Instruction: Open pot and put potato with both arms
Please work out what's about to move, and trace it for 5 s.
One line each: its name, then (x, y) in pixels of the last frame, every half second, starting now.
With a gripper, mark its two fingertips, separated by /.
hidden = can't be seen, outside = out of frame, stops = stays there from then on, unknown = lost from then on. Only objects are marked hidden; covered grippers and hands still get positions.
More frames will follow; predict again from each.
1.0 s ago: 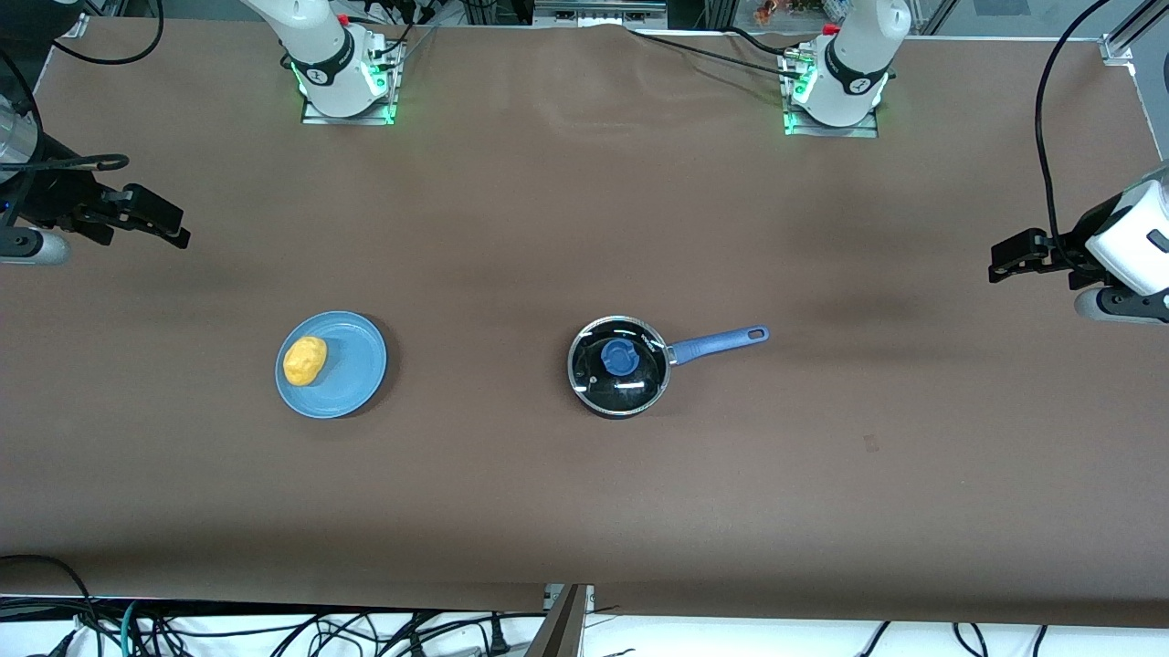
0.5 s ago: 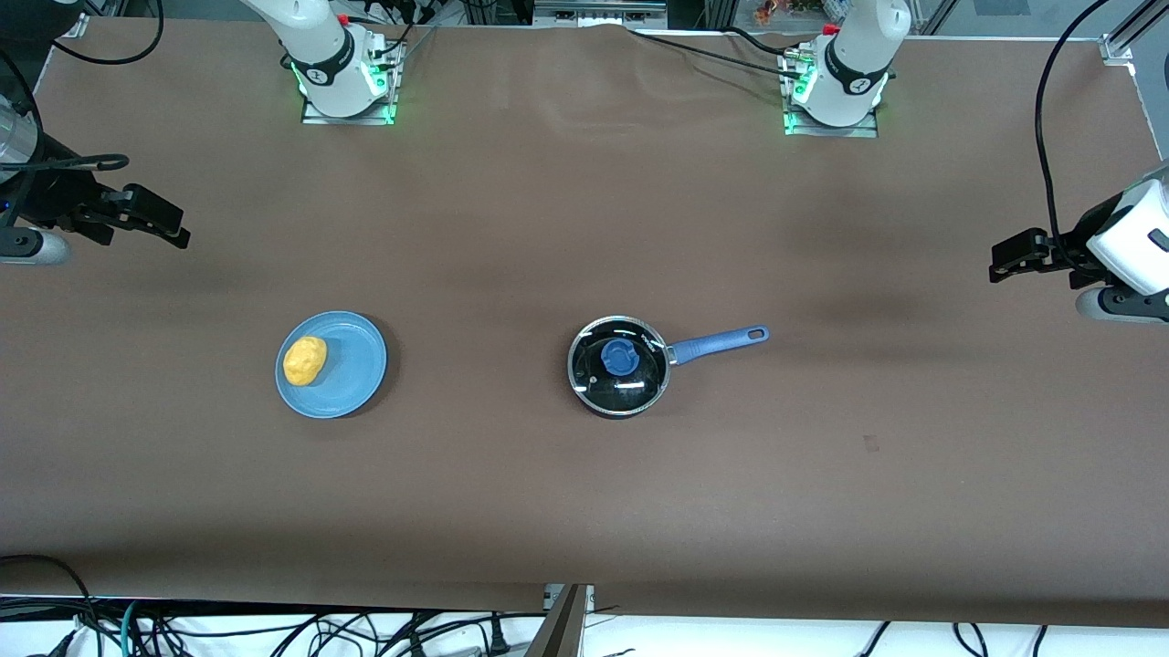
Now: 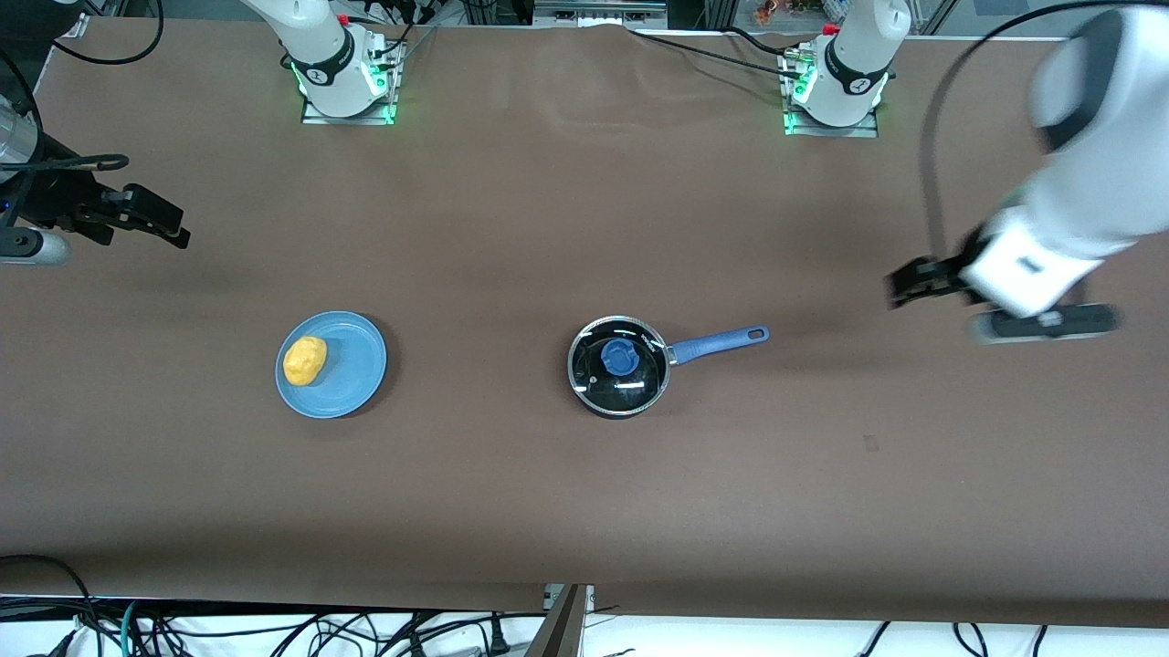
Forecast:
robot's left gripper: (891, 299)/(960, 294) (704, 358)/(760, 344) (631, 370)/(683, 353) (594, 359)/(645, 343) (592, 357)/(645, 346) (587, 357)/(639, 350) (590, 356)/(637, 352) (597, 357)/(633, 353) (597, 354)/(634, 350) (598, 351)/(645, 345) (600, 354)/(650, 347)
robot's right gripper: (113, 239)/(183, 242) (113, 239)/(183, 242) (113, 239)/(183, 242) (113, 239)/(183, 242) (144, 262)/(210, 265) (187, 285)/(248, 288) (209, 329)/(268, 331) (231, 348)/(285, 351) (261, 348)/(310, 355) (267, 350)/(314, 358) (271, 354)/(316, 361)

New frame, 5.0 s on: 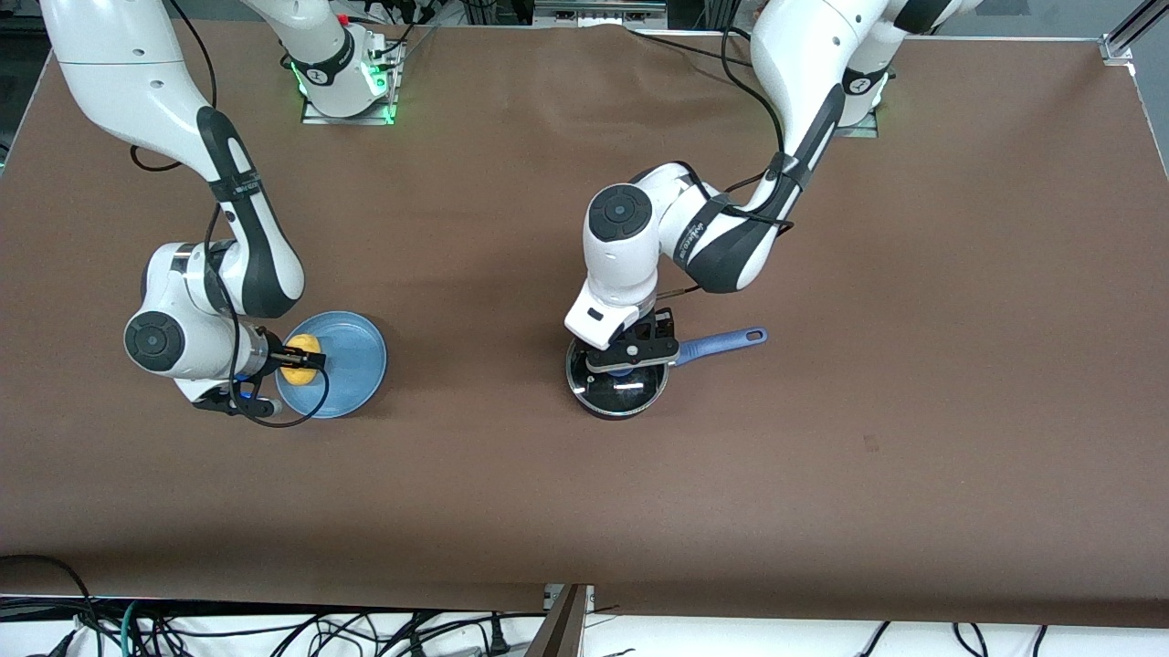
yellow potato: (301, 360) (301, 360) (301, 359) (309, 357) (326, 350) (367, 335) (438, 323) (538, 327) (609, 353) (630, 370) (614, 372)
glass lid with blue knob: (616, 365) (616, 365) (616, 365) (617, 365) (616, 367) (645, 377) (762, 403) (900, 407) (924, 400) (906, 396) (906, 396)
robot's left gripper: (600, 354)/(650, 347) (594, 353)/(646, 343) (597, 354)/(646, 344) (600, 358)/(635, 350) (599, 359)/(632, 352) (609, 366)/(644, 358) (743, 398)/(782, 393) (923, 398)/(960, 403) (918, 384)/(951, 388) (905, 384)/(957, 391) (969, 336)/(1030, 342)
robot's right gripper: (271, 355)/(316, 361) (276, 355)/(315, 361) (279, 356)/(314, 361) (288, 356)/(321, 360) (302, 345)/(336, 353) (348, 327)/(381, 341) (414, 308)/(444, 329) (529, 308)/(555, 332) (593, 335)/(614, 363) (597, 332)/(626, 370) (471, 344)/(511, 379)

